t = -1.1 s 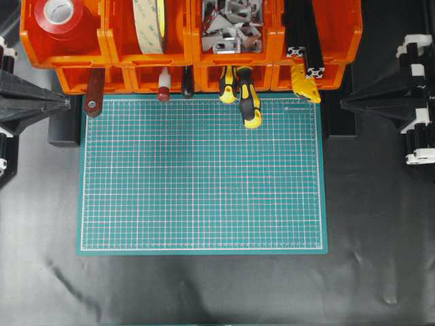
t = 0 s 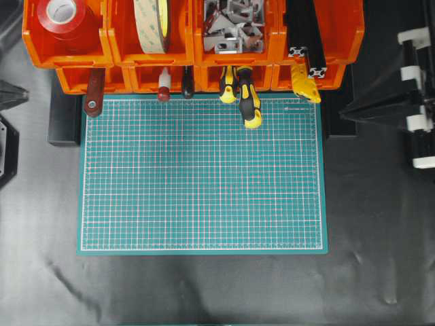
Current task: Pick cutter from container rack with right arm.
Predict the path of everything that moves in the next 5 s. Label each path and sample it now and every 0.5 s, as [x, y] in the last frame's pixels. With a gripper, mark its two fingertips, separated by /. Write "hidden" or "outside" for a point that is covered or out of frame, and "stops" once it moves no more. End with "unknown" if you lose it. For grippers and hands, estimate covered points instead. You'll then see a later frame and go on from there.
yellow utility cutter: [302, 72] [302, 72] [302, 72] [302, 72] [302, 72] [302, 72] [301, 72] [300, 75] [297, 107] [246, 199] [210, 200]
robot's left gripper: [26, 91]/[25, 97] [23, 98]/[22, 104] [24, 98]/[23, 104] [25, 99]/[25, 105] [27, 100]/[26, 106] [26, 100]/[25, 106] [24, 99]/[23, 105] [24, 99]/[23, 105] [21, 100]/[20, 106] [8, 97]/[7, 103] [4, 96]/[3, 102]
robot's right gripper: [349, 119]/[348, 109] [323, 111]/[322, 102] [318, 143]/[319, 111] [308, 142]/[309, 96] [302, 124]/[309, 80] [299, 121]/[305, 79] [297, 114]/[300, 90] [293, 116]/[297, 95] [298, 148]/[302, 126] [252, 252]/[250, 231] [216, 268]/[206, 252]

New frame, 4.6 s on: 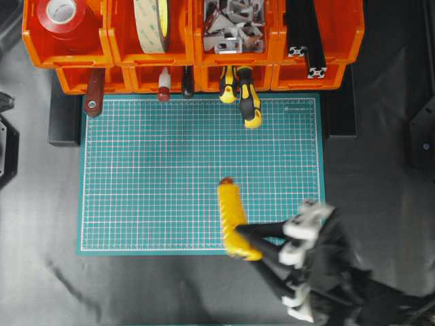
yellow utility cutter: [235, 220] [203, 193] [183, 176] [187, 174] [191, 180] [185, 193] [179, 206] stops
robot's left gripper: [8, 97]/[8, 103] [4, 96]/[2, 101] [2, 95]/[0, 101] [5, 96]/[4, 102] [4, 96]/[3, 102] [3, 96]/[2, 102] [7, 99]/[5, 104] [11, 103]/[10, 109] [12, 104]/[11, 110] [2, 107]/[0, 113] [2, 107]/[0, 113]
robot's right gripper: [238, 270]/[233, 251] [213, 251]/[203, 235] [191, 204]/[180, 190] [202, 213]/[191, 199] [215, 218]/[202, 197] [230, 229]/[210, 197] [242, 228]/[230, 185] [286, 215]/[279, 163] [354, 196]/[342, 143] [367, 191]/[354, 137] [370, 184]/[358, 133]

